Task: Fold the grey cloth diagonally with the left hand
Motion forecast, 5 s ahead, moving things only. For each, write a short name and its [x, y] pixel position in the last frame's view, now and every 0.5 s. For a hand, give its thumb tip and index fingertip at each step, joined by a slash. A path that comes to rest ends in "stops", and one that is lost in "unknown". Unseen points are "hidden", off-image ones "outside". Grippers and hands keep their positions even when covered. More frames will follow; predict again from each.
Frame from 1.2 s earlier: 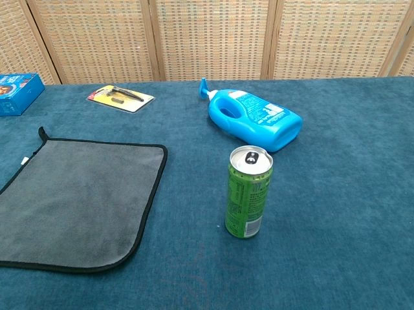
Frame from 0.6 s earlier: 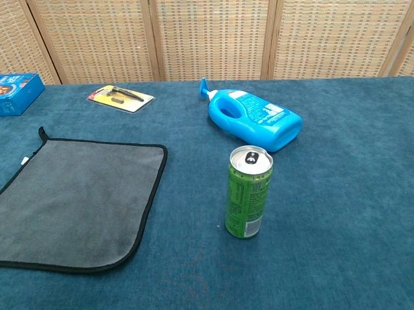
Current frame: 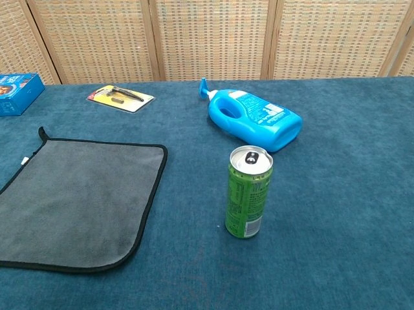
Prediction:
left robot hand: outside outside outside [0, 226]/[0, 203] [0, 227]/[0, 209] [0, 228]/[0, 214] [0, 228]/[0, 218] [0, 227]/[0, 218] [0, 223]/[0, 214] [0, 218]/[0, 210] [5, 204]/[8, 195]

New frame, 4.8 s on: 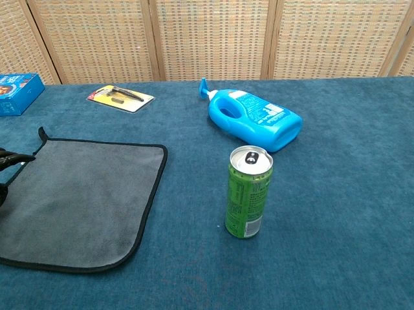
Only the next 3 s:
grey cloth with green underside: [76, 201] [87, 197] [100, 191] [108, 187] stops
left robot hand: [0, 215]/[0, 206] [12, 189]/[20, 180] [68, 160]/[75, 150] [113, 148]/[118, 139] [119, 155]/[128, 143] [107, 151]/[139, 124] [102, 145]/[140, 104]

